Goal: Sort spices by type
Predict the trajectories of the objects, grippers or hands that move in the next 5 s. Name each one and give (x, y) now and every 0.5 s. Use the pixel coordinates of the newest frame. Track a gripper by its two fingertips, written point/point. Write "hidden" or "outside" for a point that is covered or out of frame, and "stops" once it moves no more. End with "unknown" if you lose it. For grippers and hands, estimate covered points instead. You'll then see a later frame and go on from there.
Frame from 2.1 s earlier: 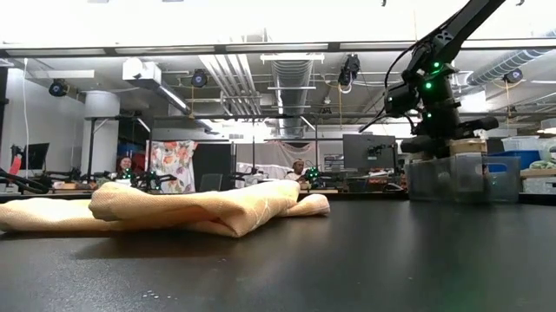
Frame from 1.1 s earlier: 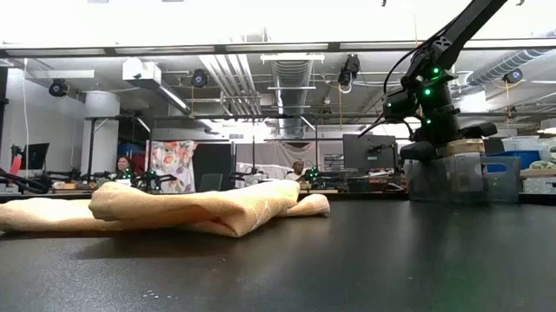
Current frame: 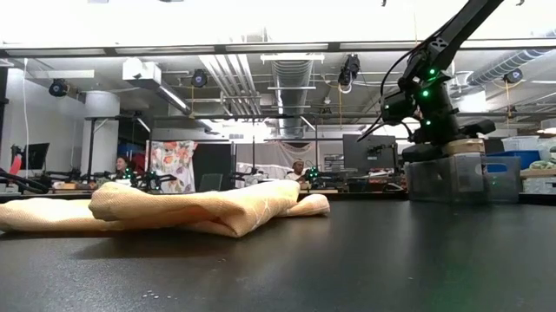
left gripper: outside (184, 7)/(180, 0) (181, 17)/(181, 7) (169, 28)/(168, 15) (157, 39)/(152, 23) (150, 44)/(142, 27) (151, 39)/(142, 26) (153, 32)/(144, 18) (154, 36)/(141, 22) (154, 42)/(139, 28) (154, 42)/(139, 28)
right gripper: (449, 185)/(467, 179) (448, 184)/(466, 179) (441, 173)/(469, 166) (445, 172)/(470, 166) (451, 174)/(469, 169) (454, 172)/(470, 168) (452, 162)/(473, 157) (455, 159)/(468, 157) (457, 166)/(467, 163) (453, 170)/(473, 165) (446, 170)/(480, 163)

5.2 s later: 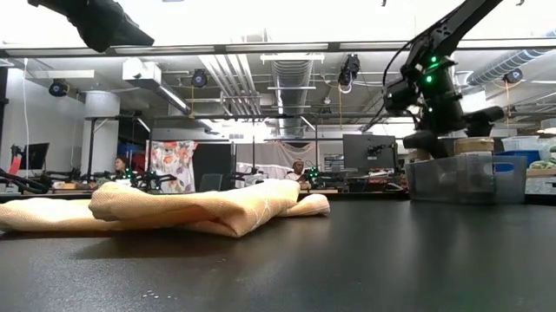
right gripper: (443, 170)/(482, 162) (435, 186)/(475, 178) (438, 185)/(473, 178) (447, 182)/(469, 176) (447, 171)/(465, 167) (446, 170)/(467, 167) (440, 177)/(472, 172) (434, 183)/(476, 177) (431, 184)/(480, 177) (444, 183)/(481, 175) (448, 182)/(478, 176)

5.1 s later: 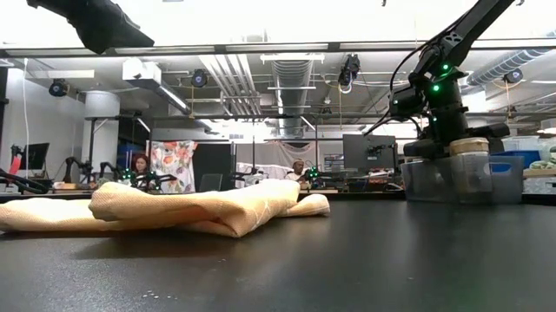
right gripper: (448, 182)/(477, 176) (448, 179)/(474, 173) (449, 171)/(469, 167) (450, 166)/(459, 164) (440, 159)/(445, 158) (436, 157)/(441, 156) (430, 149)/(435, 149) (415, 141)/(424, 139) (401, 140)/(418, 138) (402, 155)/(428, 153) (404, 169)/(437, 166)

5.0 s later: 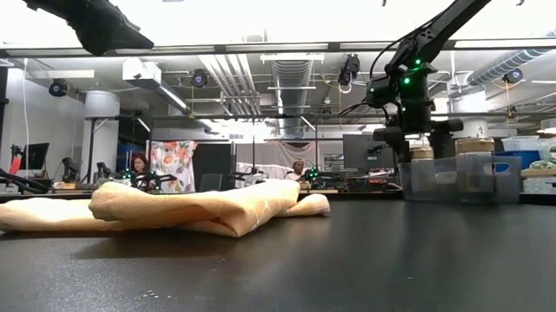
gold-lidded jar of brown spice: (420, 173) (417, 161) (387, 138) (371, 150) (362, 175) stops
gold-lidded jar of dark spice: (474, 170) (470, 170) (466, 170) stops
right gripper: (404, 170)/(437, 166) (403, 157)/(431, 153) (374, 132)/(401, 131) (357, 147)/(384, 145) (349, 173)/(377, 171) (346, 152)/(376, 149) (369, 130)/(393, 126) (413, 148)/(436, 140) (434, 170)/(458, 159) (432, 186)/(460, 176) (429, 187)/(456, 179)

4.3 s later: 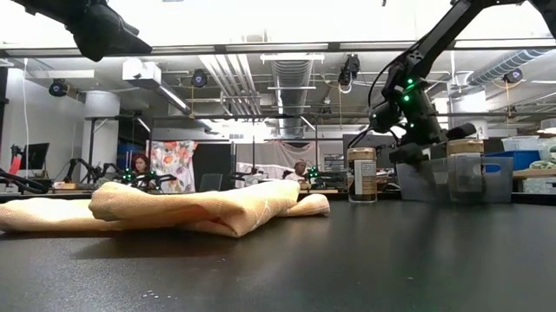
gold-lidded jar of green herbs: (446, 186) (444, 185) (443, 180) (437, 151) (398, 108) (363, 96) (351, 129) (348, 159) (351, 167) (354, 169) (358, 171)
right gripper: (433, 186)/(461, 175) (430, 187)/(457, 178) (428, 182)/(454, 175) (422, 153)/(449, 148) (387, 110)/(413, 110) (353, 105)/(374, 103) (336, 140)/(356, 140) (332, 170)/(354, 169) (334, 178)/(358, 176) (333, 180)/(361, 177) (333, 157)/(364, 159)

